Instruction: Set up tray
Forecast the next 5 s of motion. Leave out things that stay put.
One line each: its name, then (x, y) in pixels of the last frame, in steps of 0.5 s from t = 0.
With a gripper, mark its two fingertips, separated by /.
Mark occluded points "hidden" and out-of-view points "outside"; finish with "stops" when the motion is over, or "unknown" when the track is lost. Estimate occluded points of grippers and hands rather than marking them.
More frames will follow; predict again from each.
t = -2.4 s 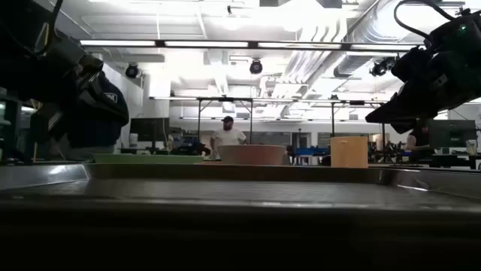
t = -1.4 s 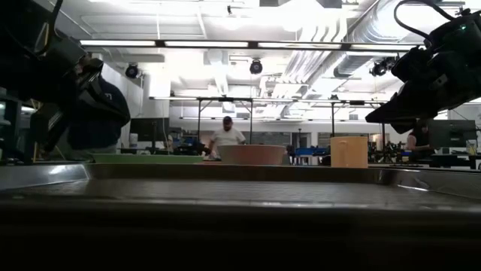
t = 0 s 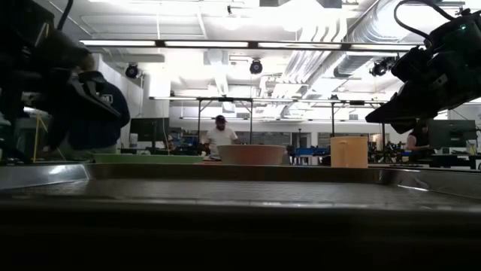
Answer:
robot's left gripper: (121, 117)/(118, 117) (123, 105)/(121, 103) (125, 100)/(123, 97) (126, 100)/(125, 98) (126, 103)/(125, 101) (126, 104)/(124, 101) (123, 106)/(121, 104) (120, 111)/(118, 108) (120, 111)/(118, 108) (118, 115)/(116, 113) (118, 115)/(116, 113)
robot's right gripper: (368, 120)/(368, 120) (368, 120)/(368, 120) (359, 114)/(359, 114) (349, 68)/(349, 68) (352, 22)/(354, 24) (336, 51)/(344, 56) (324, 101)/(335, 102) (328, 131)/(343, 130) (329, 148)/(346, 147) (331, 147)/(341, 147) (333, 147)/(336, 147)

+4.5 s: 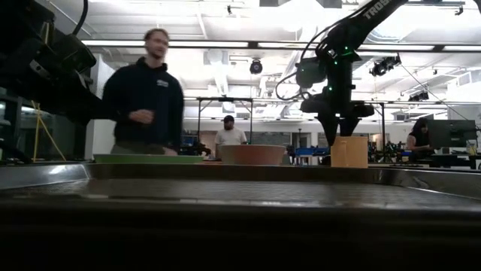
orange mug: (349, 153) (349, 153) (348, 151) (347, 135) (347, 99) (353, 106) (359, 124) (359, 135) (362, 135) (361, 148) (356, 148)
robot's right gripper: (331, 147)/(341, 147) (333, 147)/(336, 147) (336, 147)/(336, 147) (337, 120)/(337, 120) (346, 72)/(346, 72) (379, 91)/(379, 91) (367, 110)/(367, 110) (359, 114)/(359, 114) (367, 113)/(367, 113) (380, 133)/(380, 133) (375, 136)/(375, 136)

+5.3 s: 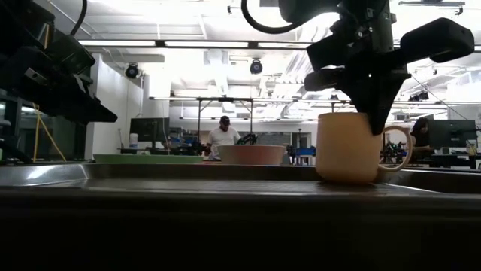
robot's left gripper: (117, 118)/(115, 116) (117, 118)/(115, 116) (117, 118)/(115, 117) (122, 110)/(120, 108) (140, 41)/(142, 39) (101, 39)/(103, 39) (106, 86)/(109, 87) (98, 111)/(107, 108) (102, 118)/(112, 116) (99, 136)/(115, 138) (96, 147)/(116, 151)
robot's right gripper: (376, 136)/(376, 136) (388, 135)/(381, 136) (388, 123)/(365, 126) (305, 54)/(298, 56) (292, 38)/(299, 38) (299, 22)/(307, 21) outside outside outside outside outside

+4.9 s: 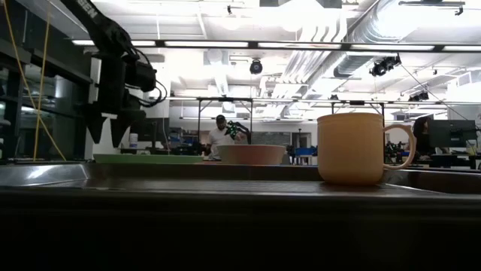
green plate: (149, 160) (149, 160) (149, 160) (149, 159) (151, 159) (152, 158) (154, 151) (161, 121) (151, 69) (132, 53) (145, 90)
robot's left gripper: (97, 144)/(116, 147) (97, 156)/(117, 158) (98, 168)/(119, 169) (100, 170)/(111, 171) (108, 170)/(110, 170) (112, 164)/(113, 164) (116, 145)/(117, 145) (120, 119)/(121, 119) (139, 70)/(139, 69) (114, 79)/(115, 78) (120, 95)/(120, 95)

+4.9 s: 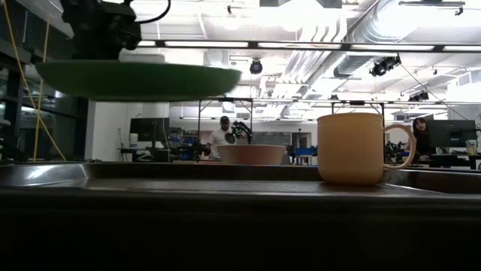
green plate: (138, 81) (173, 127) (229, 150) (296, 141) (316, 157) (334, 161) (336, 159) (337, 159) (337, 159) (337, 159) (342, 159)
robot's left gripper: (120, 90)/(121, 89) (124, 127)/(125, 126) (156, 149)/(157, 149) (199, 141)/(199, 141) (219, 142)/(219, 142) (220, 145)/(230, 139) (227, 143)/(238, 137) (199, 149)/(201, 148) (167, 145)/(166, 144) (175, 148)/(174, 148) (171, 158)/(170, 157)

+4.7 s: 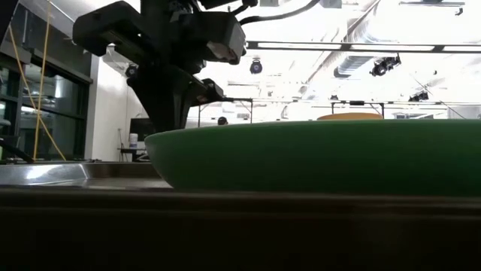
green plate: (337, 159) (345, 159) (353, 158) (361, 158) stops
robot's left gripper: (178, 146)/(178, 146) (159, 179)/(158, 179) (191, 174)/(188, 173) (188, 176)/(185, 175) (205, 105)/(205, 105) (233, 104)/(235, 103) (228, 124)/(233, 121) (213, 134)/(232, 128) (214, 146)/(232, 141) (216, 158)/(233, 153) (225, 155)/(226, 154)

